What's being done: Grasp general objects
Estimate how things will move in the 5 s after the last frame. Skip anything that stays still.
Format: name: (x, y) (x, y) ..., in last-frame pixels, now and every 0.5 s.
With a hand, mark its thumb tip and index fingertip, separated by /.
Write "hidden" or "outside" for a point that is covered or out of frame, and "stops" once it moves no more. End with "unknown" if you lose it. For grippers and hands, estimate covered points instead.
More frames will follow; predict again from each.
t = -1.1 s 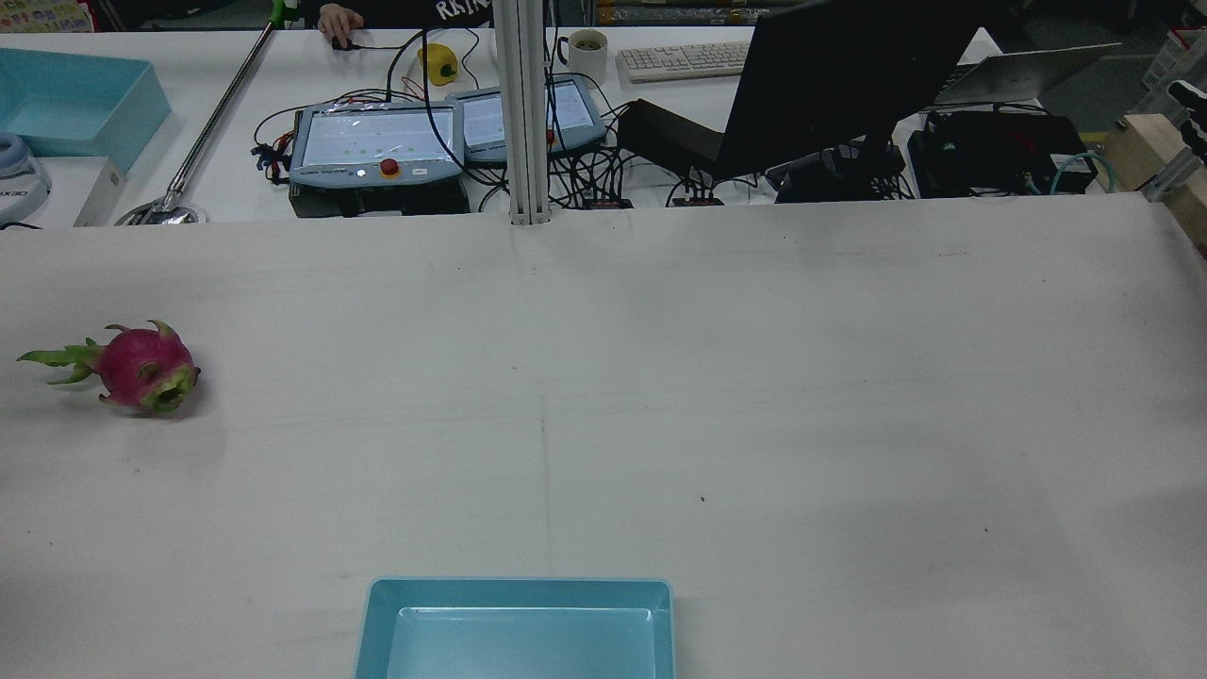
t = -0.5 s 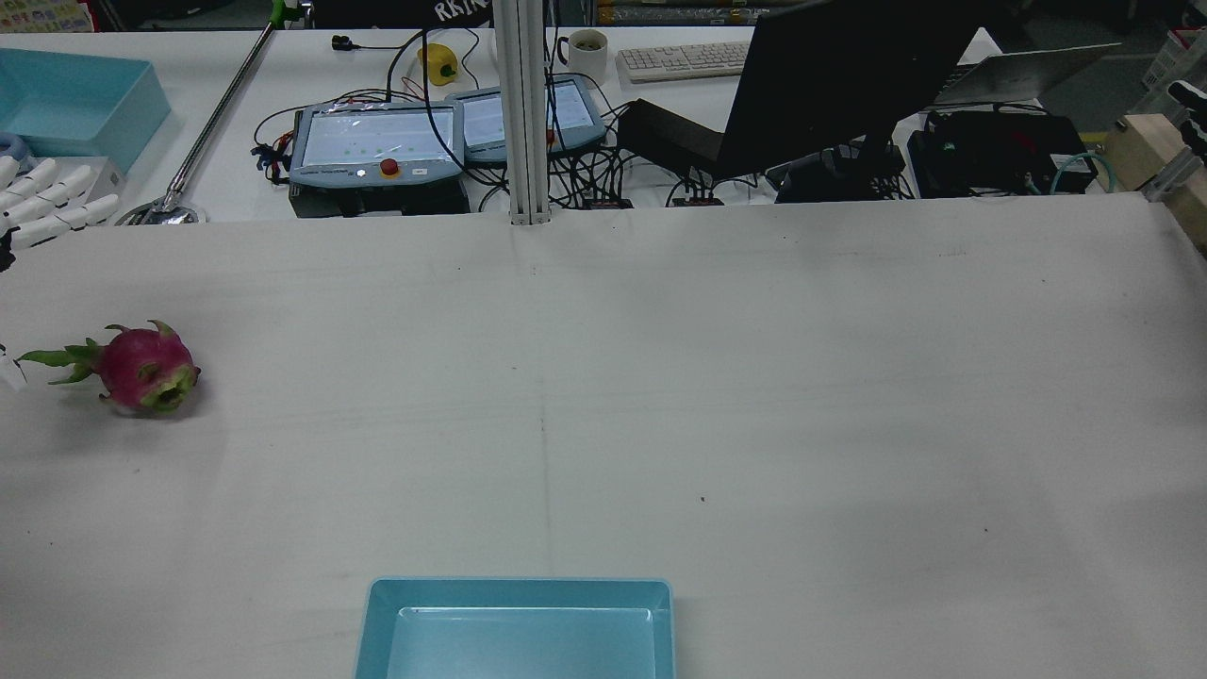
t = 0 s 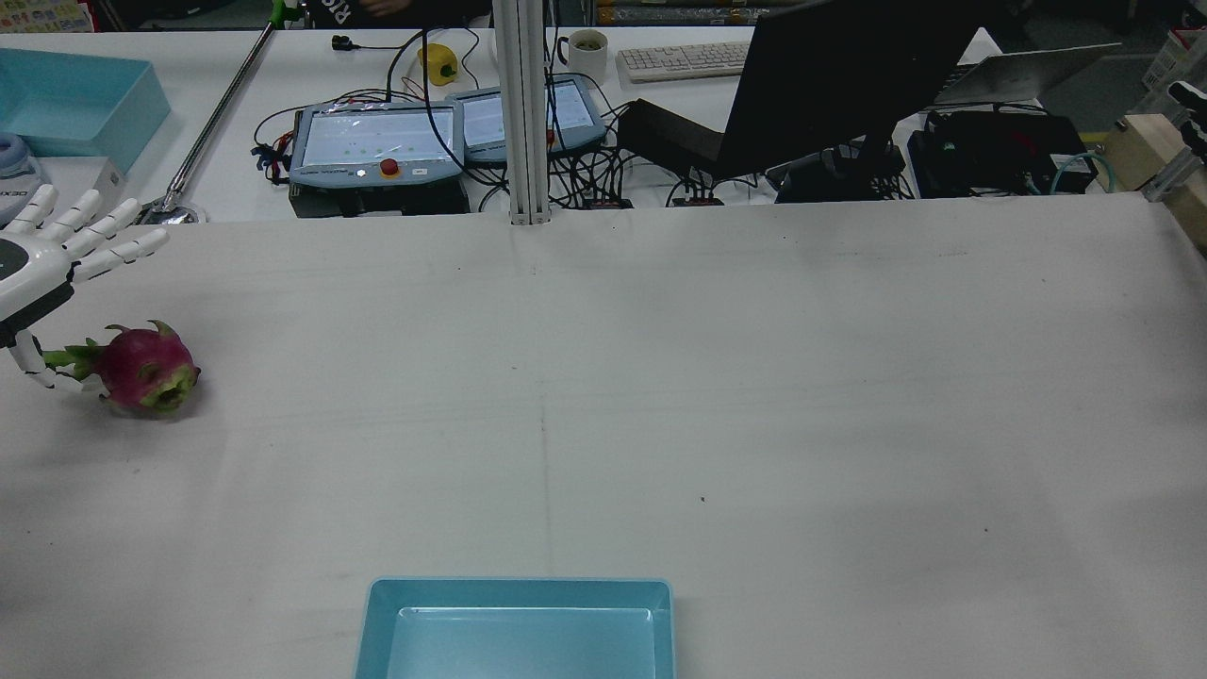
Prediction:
pink dragon fruit: (140, 368) (140, 368) (140, 368) (140, 368) (144, 367) (151, 367) (161, 360) (208, 344) (295, 346) (382, 361) (482, 519)
white five-fingered robot hand: (81, 387)/(168, 234) (100, 405)/(187, 262) (115, 424)/(201, 284) (130, 424)/(205, 287) (145, 423)/(211, 291) (153, 416)/(202, 309) (163, 408)/(196, 333) (211, 396)/(249, 329) (289, 400)/(345, 333) (368, 418)/(441, 350) (455, 585)/(547, 515)

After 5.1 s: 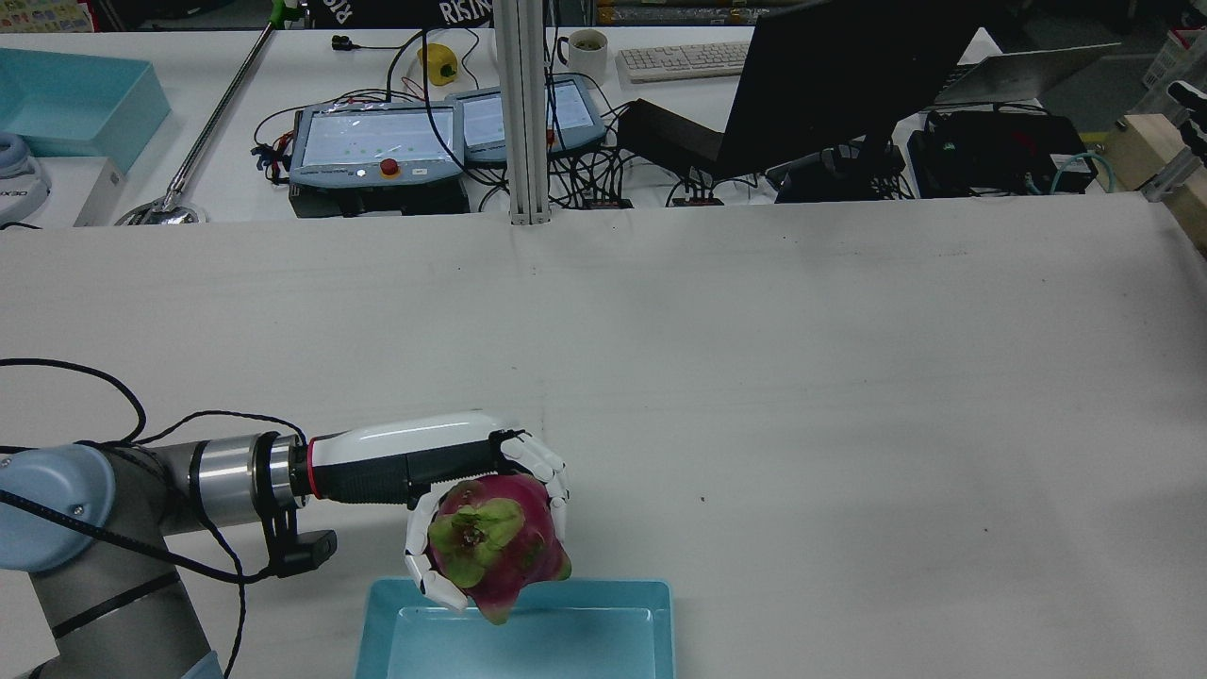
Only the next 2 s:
pink dragon fruit: (494, 539) (559, 644) (536, 654) (461, 645) (488, 662)
white five-fingered robot hand: (466, 605)/(560, 536) (496, 672)/(636, 657) (469, 677)/(616, 677) (390, 677)/(541, 663) (372, 677)/(580, 607)

